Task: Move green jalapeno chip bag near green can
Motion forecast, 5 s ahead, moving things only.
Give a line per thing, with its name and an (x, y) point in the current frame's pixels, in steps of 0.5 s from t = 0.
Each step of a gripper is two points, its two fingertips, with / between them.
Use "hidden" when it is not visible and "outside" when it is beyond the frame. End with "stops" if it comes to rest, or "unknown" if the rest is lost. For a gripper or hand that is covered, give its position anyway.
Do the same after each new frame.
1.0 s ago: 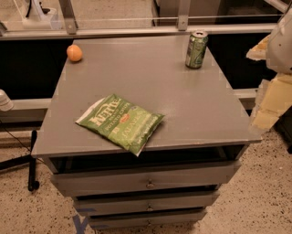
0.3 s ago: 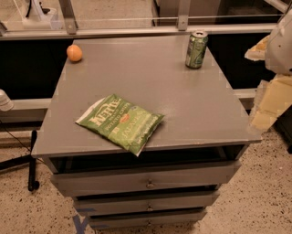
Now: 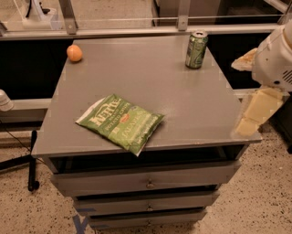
green jalapeno chip bag: (121, 123) (121, 123) (121, 123) (118, 124) (109, 126) (102, 127) (111, 113) (127, 98) (142, 88) (147, 89) (170, 86)
robot gripper: (235, 136)/(233, 66) (190, 143)/(199, 81) (155, 153)/(172, 95) (130, 160)/(150, 106) (114, 158)/(133, 112) (116, 137)/(125, 115) (127, 113)/(129, 108) (141, 98)/(143, 93) (156, 86)/(157, 81) (160, 87)/(162, 82) (182, 83)/(184, 78)

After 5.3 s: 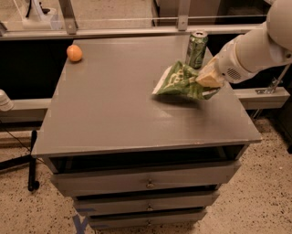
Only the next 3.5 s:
robot gripper: (197, 80)/(198, 76) (197, 80)/(199, 75) (197, 79)/(199, 75) (197, 79)/(198, 74) (196, 80)/(199, 68) (199, 83)/(206, 59) (207, 86)/(222, 48) (215, 89)/(238, 38)

